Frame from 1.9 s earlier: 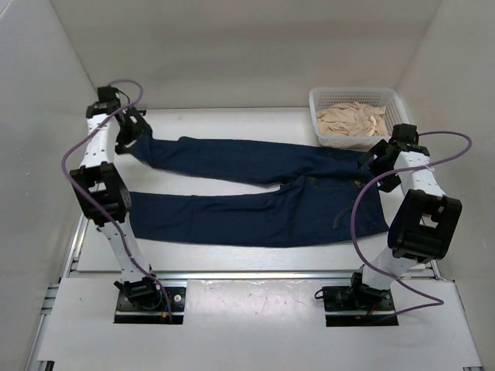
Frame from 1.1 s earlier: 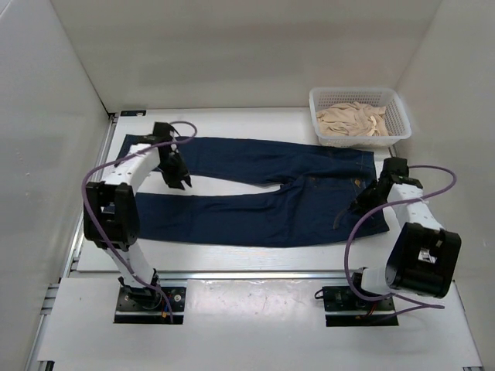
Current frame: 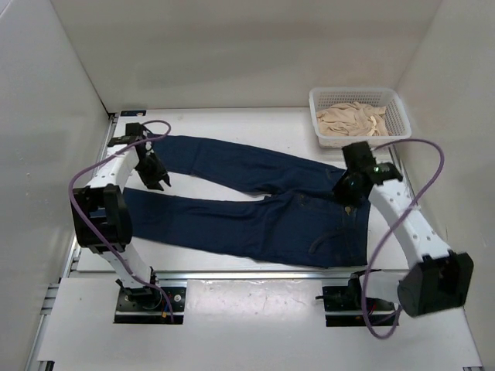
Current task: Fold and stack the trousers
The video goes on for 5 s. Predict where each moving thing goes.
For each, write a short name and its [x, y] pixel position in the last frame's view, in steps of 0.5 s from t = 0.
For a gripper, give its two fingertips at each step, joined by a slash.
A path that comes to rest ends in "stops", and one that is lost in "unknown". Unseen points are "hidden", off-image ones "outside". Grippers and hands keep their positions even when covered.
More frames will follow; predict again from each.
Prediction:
dark blue jeans: [249, 206] [249, 206] [249, 205] [249, 203] [249, 203] [249, 203] [249, 203] [249, 203] [253, 206] [260, 210] [261, 211]
robot's left gripper: [164, 189]/[170, 185] [172, 189]/[179, 186] [172, 190]/[179, 186] [178, 202]/[186, 199] [180, 208]/[188, 205] [186, 204]/[195, 201] [180, 207]/[189, 203] [173, 206]/[180, 202] [172, 206]/[178, 201] [166, 192]/[184, 181] [185, 162]/[204, 153]
robot's right gripper: [334, 200]/[335, 201] [362, 185]/[375, 196] [364, 190]/[365, 191] [377, 166]/[377, 166] [369, 172]/[378, 179] [349, 208]/[361, 216] [348, 208]/[348, 208] [355, 205]/[356, 206] [362, 211]/[363, 212] [364, 213]/[378, 222] [366, 177]/[381, 187]

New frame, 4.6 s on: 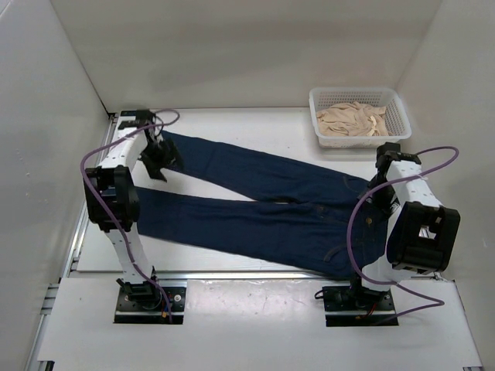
dark blue jeans: [261, 211] [261, 211] [259, 208] [256, 205] [254, 203] [254, 203] [253, 199] [250, 193] stops
robot's left gripper: [168, 181]/[185, 171] [186, 167]/[204, 159] [188, 162]/[188, 162] [161, 149]/[161, 149] [138, 156]/[151, 143] [150, 183]/[150, 183] [161, 196]/[161, 196] [170, 169]/[171, 169] [160, 175]/[160, 175] [162, 200]/[162, 200] [163, 199]/[163, 199]
robot's right gripper: [364, 211]/[380, 221] [364, 174]/[378, 184] [358, 181]/[358, 181] [342, 160]/[342, 160] [348, 150]/[360, 157] [342, 220]/[348, 226] [333, 236]/[339, 241] [339, 195]/[345, 201] [348, 217]/[353, 222] [335, 226]/[343, 235] [339, 229]/[339, 229]

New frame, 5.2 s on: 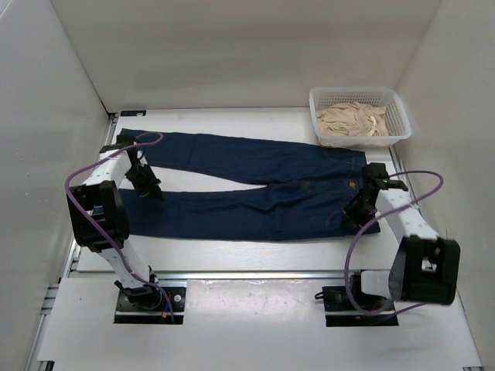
dark blue jeans: [250, 190] [248, 193] [252, 201] [252, 202] [251, 185] [251, 182] [251, 182] [251, 182] [251, 182] [251, 182] [253, 178]
robot's left gripper: [163, 199]/[163, 199] [163, 197]/[163, 197] [160, 196]/[161, 195] [174, 213]/[174, 212] [177, 185]/[177, 185] [141, 177]/[146, 172] [121, 202]/[126, 195] [123, 195]/[123, 195] stops
robot's right gripper: [343, 224]/[343, 224] [348, 237]/[348, 237] [353, 234]/[355, 237] [339, 237]/[339, 237] [334, 213]/[334, 213] [344, 198]/[349, 202] [330, 217]/[349, 233] [342, 238]/[353, 255] [342, 230]/[350, 243] [348, 230]/[351, 236] [355, 228]/[355, 228]

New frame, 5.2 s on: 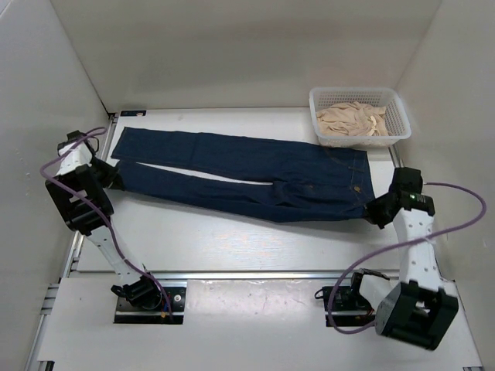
dark blue jeans: [254, 175] [261, 182] [263, 178] [278, 179] [272, 173] [252, 174] [265, 173] [278, 175] [275, 175] [272, 175] [270, 171]
robot's left gripper: [123, 189]/[123, 189] [118, 182]/[118, 182] [124, 139]/[124, 139] [140, 140]/[140, 140] [128, 136]/[128, 136] [110, 155]/[110, 155] [119, 136]/[119, 136] [133, 140]/[133, 140] [129, 143]/[129, 143] [134, 141]/[134, 141] [142, 134]/[142, 134]
robot's right gripper: [365, 216]/[365, 216] [375, 225]/[375, 225] [380, 202]/[380, 202] [377, 181]/[377, 181] [383, 173]/[383, 173] [387, 186]/[387, 186] [386, 184]/[386, 184] [381, 171]/[381, 171] [381, 169]/[381, 169] [377, 169]/[377, 169] [375, 164]/[375, 164]

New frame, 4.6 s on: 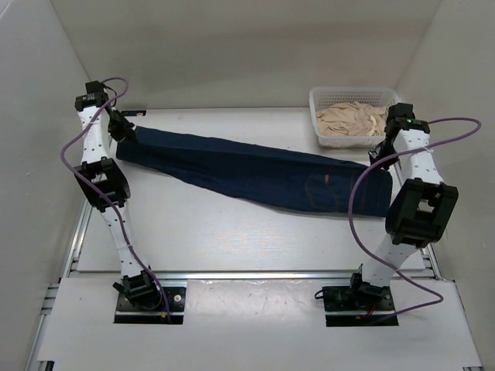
dark blue jeans: [272, 175] [269, 171] [261, 170] [261, 170] [261, 170] [261, 168] [261, 167] [261, 164] [259, 160] [256, 192] [263, 207]
robot's left gripper: [135, 142]/[135, 142] [142, 132]/[142, 132] [128, 132]/[140, 116] [115, 155]/[123, 146] [128, 161]/[138, 150] [130, 157]/[142, 143] [129, 162]/[139, 152] [135, 153]/[135, 153] [130, 146]/[130, 146] [123, 172]/[123, 172] [113, 190]/[126, 175]
robot's right gripper: [376, 168]/[376, 168] [374, 163]/[374, 163] [387, 159]/[399, 176] [362, 197]/[376, 215] [355, 201]/[365, 217] [365, 189]/[376, 207] [369, 197]/[376, 209] [373, 194]/[373, 194] [387, 170]/[387, 170] [385, 212]/[385, 212] [389, 209]/[401, 225]

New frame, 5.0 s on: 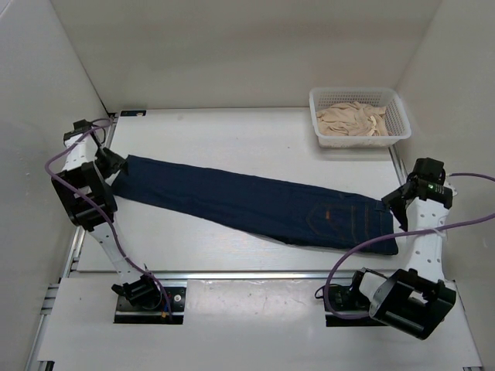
dark blue jeans: [263, 207] [263, 207] [267, 207] [284, 209] [294, 212] stops
robot's left gripper: [113, 190]/[126, 175] [113, 190]/[121, 182] [116, 167]/[118, 166] [174, 133]/[177, 133] [252, 170]/[257, 170] [272, 197]/[281, 199] [266, 215]/[283, 223] [273, 218]/[273, 218] [281, 200]/[281, 200] [255, 195]/[273, 197] [204, 185]/[205, 185]
robot's right gripper: [389, 209]/[401, 225] [384, 209]/[396, 225] [386, 202]/[398, 219] [382, 190]/[395, 207] [380, 190]/[393, 206] [378, 192]/[391, 208] [378, 192]/[392, 208] [378, 193]/[391, 209] stops

